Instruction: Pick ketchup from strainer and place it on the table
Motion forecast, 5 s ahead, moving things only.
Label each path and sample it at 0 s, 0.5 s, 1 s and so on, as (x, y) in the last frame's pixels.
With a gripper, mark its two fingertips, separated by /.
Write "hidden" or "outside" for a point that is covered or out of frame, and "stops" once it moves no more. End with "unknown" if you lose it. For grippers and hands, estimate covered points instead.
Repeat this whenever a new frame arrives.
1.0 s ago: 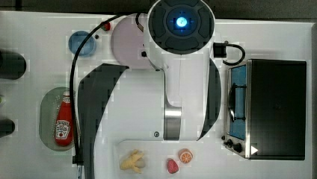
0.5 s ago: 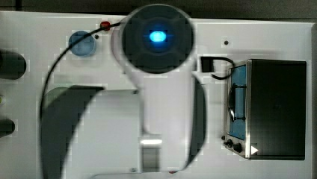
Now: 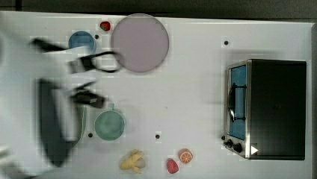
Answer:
red ketchup bottle: hidden (65, 120) (65, 120) (65, 120) (65, 120) (64, 119) (61, 108) (56, 91) (65, 70) hidden hidden
gripper: (97, 99)/(65, 87) (39, 128)/(7, 129) (52, 129)/(25, 130) (65, 130)/(41, 129) (71, 132)/(49, 131) (70, 129)/(53, 127) (70, 129)/(53, 128) (44, 120)/(24, 117) (64, 87)/(43, 82) (156, 64)/(139, 56) (212, 90)/(198, 81)

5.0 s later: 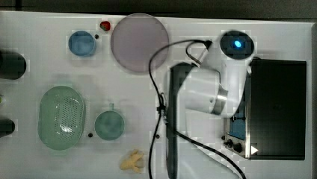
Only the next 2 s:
gripper: (211, 88)/(196, 79) (195, 105)/(181, 98) (173, 106)/(154, 99) (183, 80)/(160, 71) (200, 61)/(174, 42)

